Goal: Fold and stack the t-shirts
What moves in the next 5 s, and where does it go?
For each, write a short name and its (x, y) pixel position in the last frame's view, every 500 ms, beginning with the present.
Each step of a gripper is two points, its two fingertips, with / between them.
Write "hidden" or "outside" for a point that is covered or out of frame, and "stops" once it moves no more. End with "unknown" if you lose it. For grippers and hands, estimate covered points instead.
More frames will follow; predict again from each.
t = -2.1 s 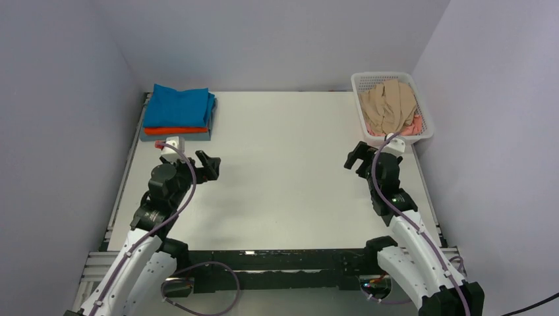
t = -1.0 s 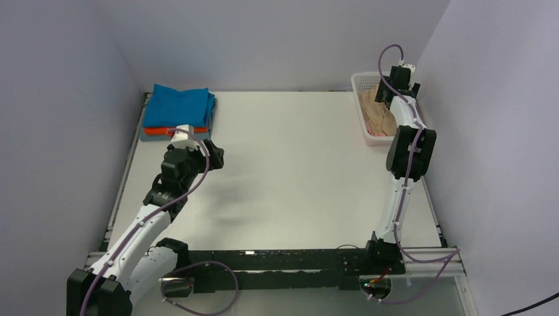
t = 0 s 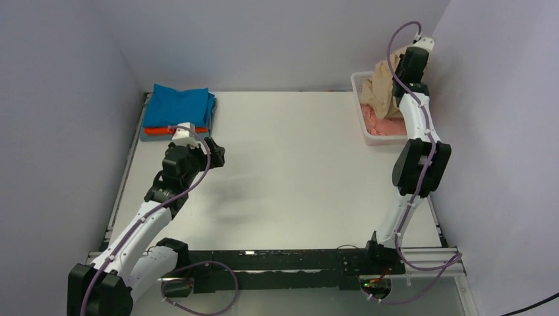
tan t-shirt: (390, 85) (352, 108) (310, 142) (283, 163) (283, 163) (284, 162) (286, 157) (286, 149) (266, 145) (258, 155) (273, 180)
robot's left gripper: (199, 151)/(223, 148) (198, 151)/(222, 148) (196, 156)/(219, 151) (212, 171)/(233, 167) (241, 193)/(257, 192) (252, 196)/(269, 194) (260, 190)/(260, 190) (214, 140)/(214, 140) (153, 107)/(153, 107) (128, 86)/(128, 86) (192, 126)/(216, 124)
robot's right gripper: (404, 74)/(405, 74) (374, 45)/(376, 46) (290, 120)/(309, 122) (289, 150)/(312, 148) (277, 185)/(292, 181) (288, 183)/(288, 183) (292, 162)/(292, 162) (342, 119)/(343, 119) (374, 88)/(375, 88) (390, 77)/(390, 77) (331, 123)/(354, 126)

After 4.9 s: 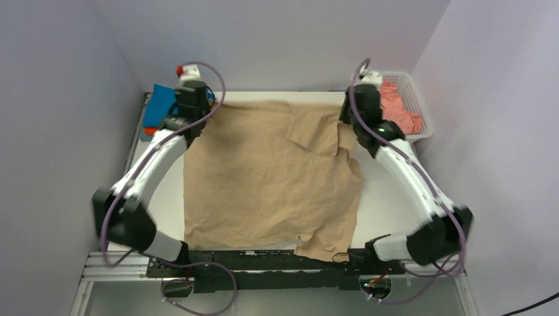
tan t-shirt: (273, 177) (274, 191) (274, 195) (274, 195) (274, 194) (274, 193) (274, 193) (275, 191) (276, 189) (277, 186) (278, 181)
robot's left gripper: (190, 108)/(202, 106) (199, 139)/(224, 135) (216, 175)/(239, 171) (218, 179)/(240, 173) (218, 181)/(240, 176) (218, 180)/(240, 175) (219, 179)/(240, 173) (219, 177)/(241, 171) (220, 176)/(241, 171) (221, 160)/(243, 154) (228, 153)/(249, 148)
robot's right gripper: (343, 107)/(351, 109) (326, 133)/(350, 137) (318, 162)/(334, 166) (319, 168)/(330, 171) (321, 161)/(326, 163) (323, 155)/(328, 157) (322, 155)/(322, 155) (327, 119)/(327, 119) (330, 97)/(346, 110) (299, 141)/(321, 145) (309, 153)/(330, 158)

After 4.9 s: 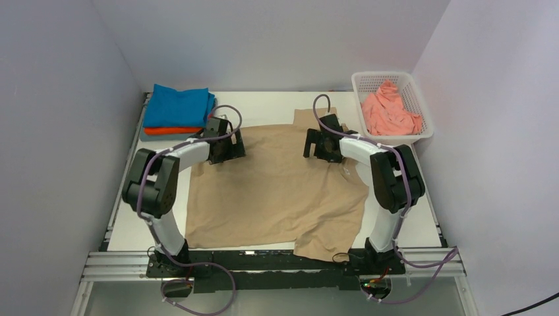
tan t-shirt: (277, 186) (282, 166) (285, 157) (286, 156) (286, 156) (286, 156) (286, 156) (286, 156) (286, 157) (284, 159) (283, 163)
robot's left gripper: (223, 160)/(245, 154) (235, 132)/(255, 128) (238, 121)/(257, 116) (215, 140)/(237, 135) (190, 209)/(209, 197) (196, 196)/(202, 191) (200, 190)/(200, 190) (199, 196)/(199, 196) (199, 198)/(199, 198) (197, 203)/(197, 203) (197, 216)/(197, 216)
robot's right gripper: (306, 156)/(328, 160) (311, 138)/(332, 145) (313, 126)/(333, 131) (321, 136)/(344, 142) (330, 150)/(351, 160) (330, 154)/(351, 164) (334, 166)/(356, 175) (335, 210)/(355, 218) (334, 227)/(347, 231) (341, 222)/(343, 223) (347, 234)/(348, 234)

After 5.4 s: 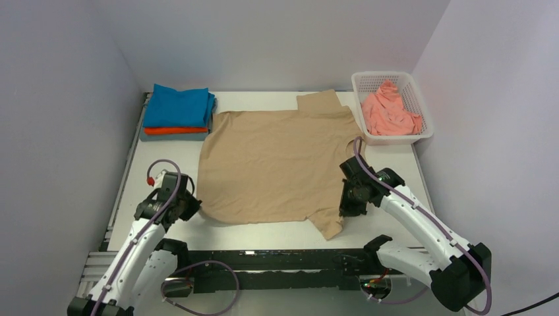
tan t-shirt: (283, 164) (285, 154) (286, 150) (286, 149) (286, 148) (286, 148) (285, 148) (285, 148) (285, 154) (286, 162) (283, 180)
robot's left gripper: (199, 207)/(199, 207) (201, 175)/(201, 175) (201, 164)/(201, 164) (193, 167)/(208, 153) (206, 160)/(225, 147) (221, 178)/(241, 168) (219, 178)/(240, 168) (216, 178)/(237, 169) (221, 166)/(241, 157) (220, 184)/(240, 175) (213, 214)/(233, 202)
robot's right gripper: (342, 214)/(342, 214) (344, 171)/(344, 172) (342, 155)/(343, 156) (335, 138)/(345, 144) (325, 156)/(347, 165) (315, 161)/(336, 169) (308, 154)/(327, 162) (292, 117)/(308, 126) (306, 146)/(327, 153) (312, 177)/(334, 183) (319, 203)/(341, 210)

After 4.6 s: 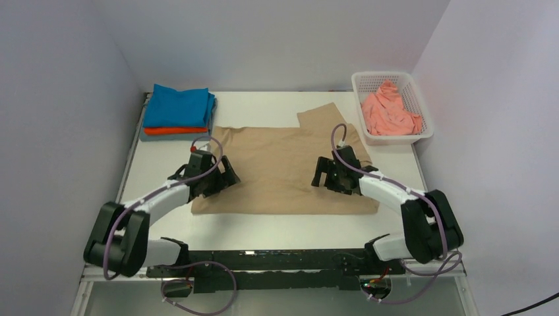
tan t-shirt: (286, 168) (283, 182) (281, 189) stops
robot's left gripper: (219, 190)/(239, 181) (212, 215)/(232, 203) (193, 160)/(215, 147) (189, 151)/(207, 142) (195, 147)/(206, 141) (199, 149)/(203, 147) (198, 150)/(198, 150) stops
robot's right gripper: (313, 183)/(335, 189) (319, 201)/(342, 208) (316, 160)/(339, 167) (314, 155)/(336, 162) (314, 154)/(336, 161) (315, 154)/(337, 161) (316, 148)/(338, 154) (313, 122)/(335, 128) (309, 115)/(328, 117) (320, 124)/(326, 124) (325, 123)/(326, 123)

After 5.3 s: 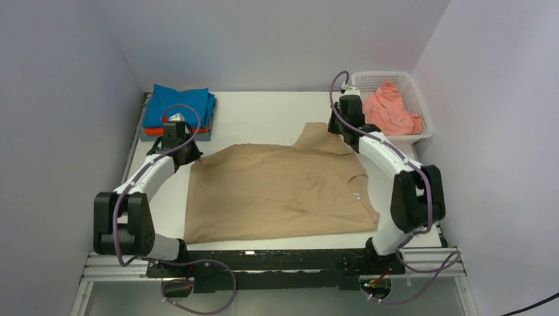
tan t-shirt: (281, 189) (281, 197) (281, 203) (280, 204) (280, 204) (280, 204) (273, 180) (275, 171) (278, 164) stops
robot's left gripper: (199, 154)/(199, 154) (198, 175)/(198, 175) (190, 186)/(190, 186) (188, 200)/(191, 196) (176, 196)/(194, 177) (220, 190)/(240, 181) (229, 192)/(249, 183) (256, 207)/(275, 198) (269, 212)/(290, 206) (259, 194)/(281, 193) (239, 226)/(256, 226)
robot's right gripper: (331, 123)/(332, 124) (341, 145)/(342, 145) (348, 169)/(349, 169) (343, 190)/(346, 191) (328, 213)/(350, 220) (322, 200)/(342, 213) (307, 145)/(326, 157) (283, 103)/(297, 112) (268, 102)/(282, 110) (280, 106)/(298, 112) (300, 184)/(321, 189)

